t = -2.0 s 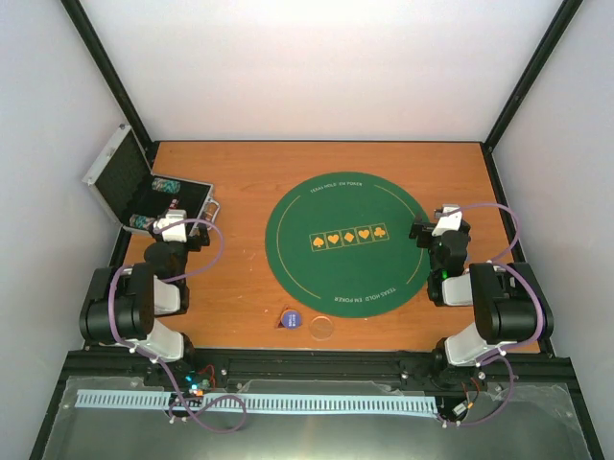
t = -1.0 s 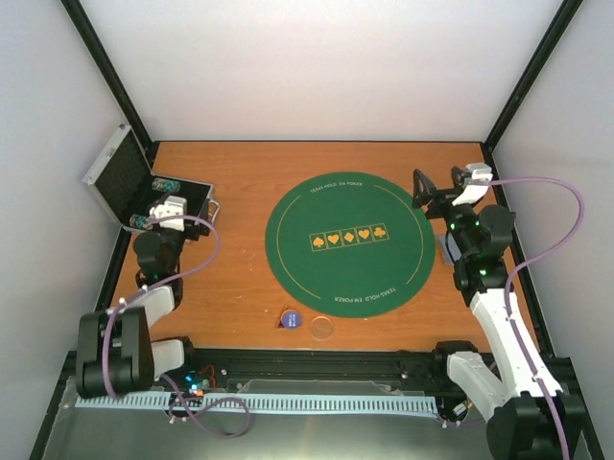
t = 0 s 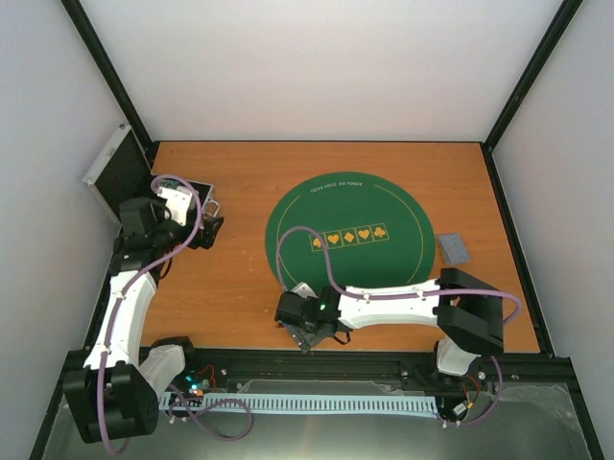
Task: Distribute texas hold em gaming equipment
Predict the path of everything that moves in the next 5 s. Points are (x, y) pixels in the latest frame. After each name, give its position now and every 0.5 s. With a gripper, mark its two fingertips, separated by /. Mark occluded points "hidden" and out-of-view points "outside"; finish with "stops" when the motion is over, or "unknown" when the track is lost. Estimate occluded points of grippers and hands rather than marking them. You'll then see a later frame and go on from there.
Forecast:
clear round dealer button: hidden hidden hidden hidden hidden (388, 273) (398, 246) (407, 224) stops
robot's left gripper: (190, 207)/(222, 219) (193, 210)/(223, 221) (194, 211)/(224, 222) (196, 213)/(225, 224) (197, 215)/(226, 226) (200, 219)/(228, 229) (201, 220)/(229, 230) (201, 220)/(229, 230) (201, 220)/(229, 230) (201, 219)/(228, 230) (213, 223)/(236, 241)
robot's right gripper: (302, 335)/(330, 311) (307, 340)/(333, 321) (309, 334)/(328, 321) (314, 300)/(335, 289) (372, 276)/(393, 272) (371, 276)/(392, 272) (388, 238)/(408, 237) (396, 223)/(415, 223) (381, 219)/(414, 216) (288, 295)/(314, 273) (295, 315)/(313, 307)

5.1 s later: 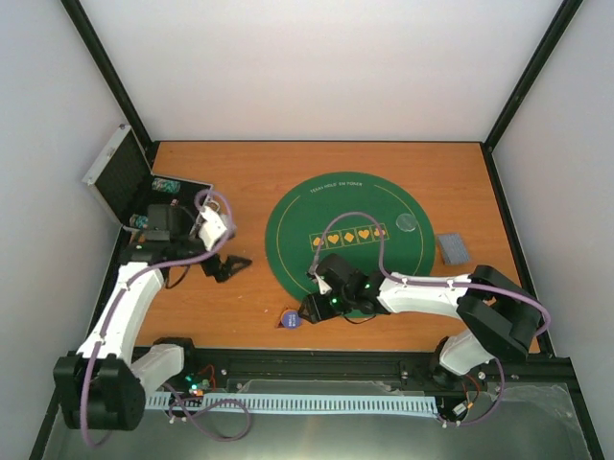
robot's left gripper: (236, 237)/(252, 264) (274, 298)/(273, 318) (278, 310)/(276, 326) (282, 307)/(280, 324) (283, 307)/(281, 325) (284, 306)/(282, 325) (285, 299)/(282, 324) (288, 311)/(284, 337) (291, 307)/(287, 333) stops
robot's right gripper: (299, 314)/(314, 309) (298, 311)/(307, 309) (294, 317)/(301, 316) (297, 318)/(300, 318) (300, 319)/(300, 319) (303, 320)/(304, 319) (302, 320)/(305, 319) (299, 320)/(305, 320) (297, 321)/(302, 321) stops

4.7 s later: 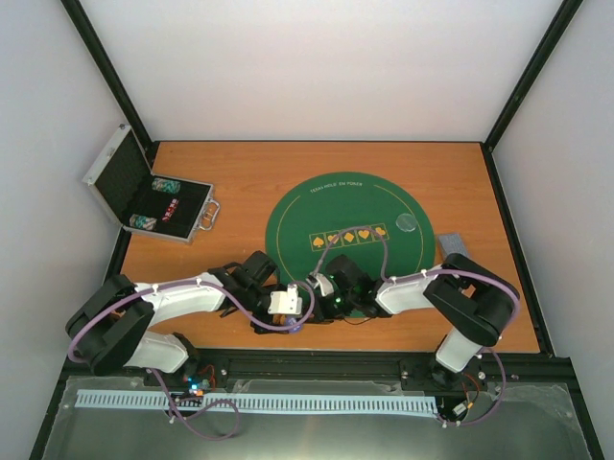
purple small blind button: (294, 324) (296, 324) (297, 322) (298, 318) (330, 257) (340, 206) (334, 199) stops
robot's left gripper: (291, 306)/(287, 333) (291, 306)/(288, 333) (289, 302)/(284, 335) (286, 296)/(284, 323) (288, 274)/(289, 306) (274, 259)/(285, 290) (265, 255)/(279, 285) (265, 255)/(279, 285) (265, 256)/(280, 286) (265, 257)/(280, 287) (279, 286)/(283, 316)
robot's right gripper: (297, 320)/(298, 320) (300, 320)/(301, 320) (303, 318)/(303, 318) (299, 314)/(300, 313) (338, 250)/(339, 250) (345, 197)/(346, 197) (336, 199)/(336, 199) (340, 198)/(343, 199) (347, 194)/(361, 199) (311, 266)/(325, 263) (303, 307)/(312, 308)

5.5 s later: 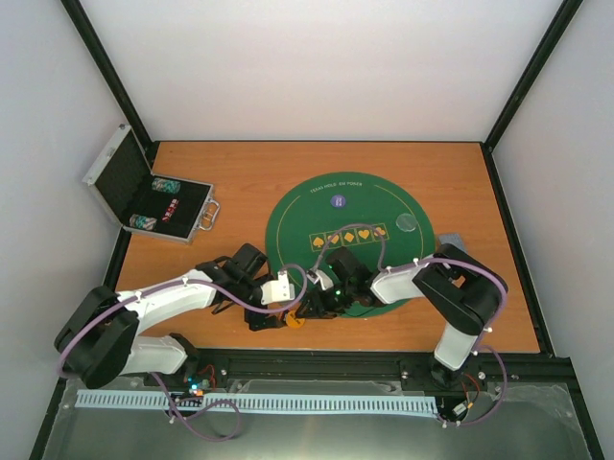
orange big blind button: (296, 319) (294, 320) (295, 320) (308, 294) (293, 266) (288, 265) (289, 271) stops
robot's left gripper: (279, 297)/(281, 327) (279, 299)/(281, 328) (279, 299)/(281, 328) (275, 287)/(280, 318) (252, 253)/(269, 281) (249, 252)/(267, 279) (249, 252)/(267, 279) (249, 252)/(267, 279) (251, 253)/(269, 280) stops
robot's right gripper: (296, 316)/(303, 317) (298, 319)/(301, 319) (299, 319)/(300, 319) (312, 292)/(313, 292) (297, 265)/(297, 265) (290, 262)/(291, 262) (293, 271)/(294, 271) (292, 259)/(317, 255) (369, 214)/(405, 210) (443, 210)/(473, 228) (453, 202)/(484, 214)

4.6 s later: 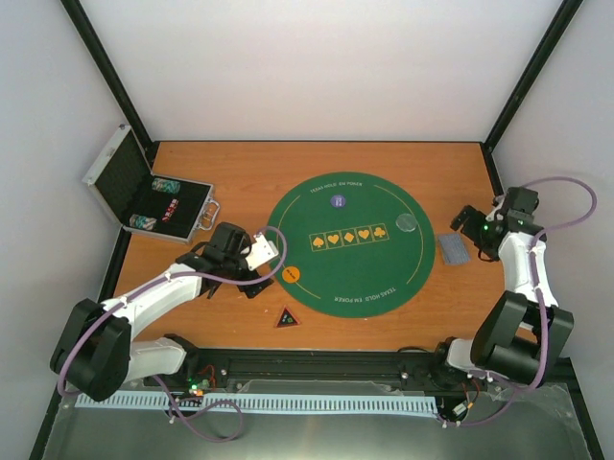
robot's left gripper: (255, 253)/(272, 281) (256, 252)/(273, 281) (258, 252)/(274, 282) (259, 254)/(275, 283) (260, 257)/(275, 286) (260, 257)/(275, 286) (260, 257)/(275, 286) (260, 257)/(275, 286) (261, 257)/(276, 287) (259, 255)/(275, 284) (255, 232)/(273, 260)
robot's right gripper: (453, 221)/(481, 242) (455, 201)/(490, 204) (444, 251)/(477, 244) (443, 256)/(475, 248) (438, 261)/(468, 252) (438, 261)/(465, 251) (442, 261)/(464, 252) (446, 257)/(462, 250) (445, 255)/(460, 248) (424, 233)/(436, 223) (349, 243)/(355, 228)

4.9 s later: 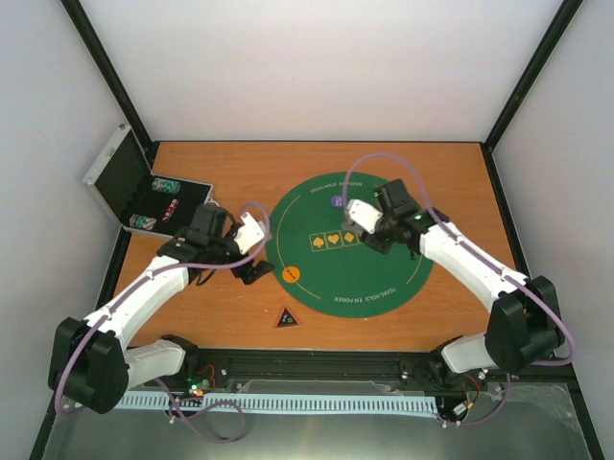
robot's left gripper: (256, 239)/(273, 267) (272, 229)/(282, 256) (274, 236)/(284, 254) (280, 240)/(286, 247) (284, 252)/(286, 250) (282, 251)/(282, 247) (277, 249)/(278, 245) (284, 254)/(285, 251) (282, 254)/(282, 254) (283, 240)/(283, 240) (278, 230)/(278, 232)
robot's right gripper: (365, 237)/(371, 223) (309, 258)/(313, 242) (321, 278)/(324, 264) (312, 267)/(314, 253) (308, 263)/(309, 249) (306, 261)/(308, 247) (300, 254)/(302, 240) (292, 253)/(293, 239) (289, 254)/(289, 237) (294, 254)/(309, 213) (296, 237)/(312, 210)

